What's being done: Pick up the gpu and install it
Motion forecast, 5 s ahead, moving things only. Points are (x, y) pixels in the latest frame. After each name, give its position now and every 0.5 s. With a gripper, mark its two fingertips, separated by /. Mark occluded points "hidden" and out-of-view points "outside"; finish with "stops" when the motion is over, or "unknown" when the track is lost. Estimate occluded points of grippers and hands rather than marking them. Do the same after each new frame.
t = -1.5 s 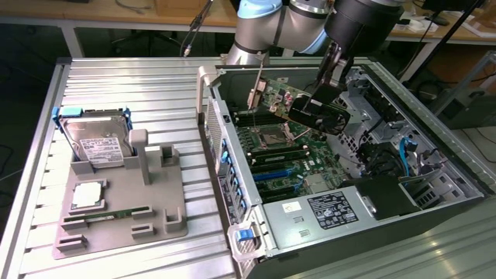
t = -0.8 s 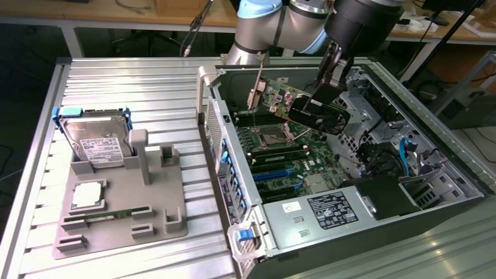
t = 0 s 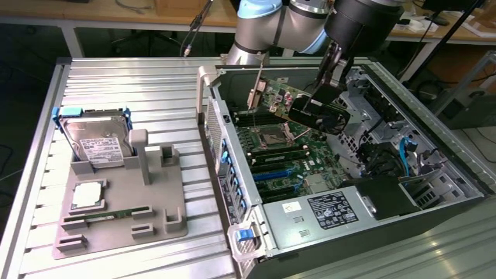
green graphics card: (299, 103) (305, 104) (311, 105) (318, 106) (320, 107) stops
gripper: (312, 103)/(311, 110) (312, 104)/(311, 110) (333, 102)/(332, 109) (333, 102)/(335, 109) stops

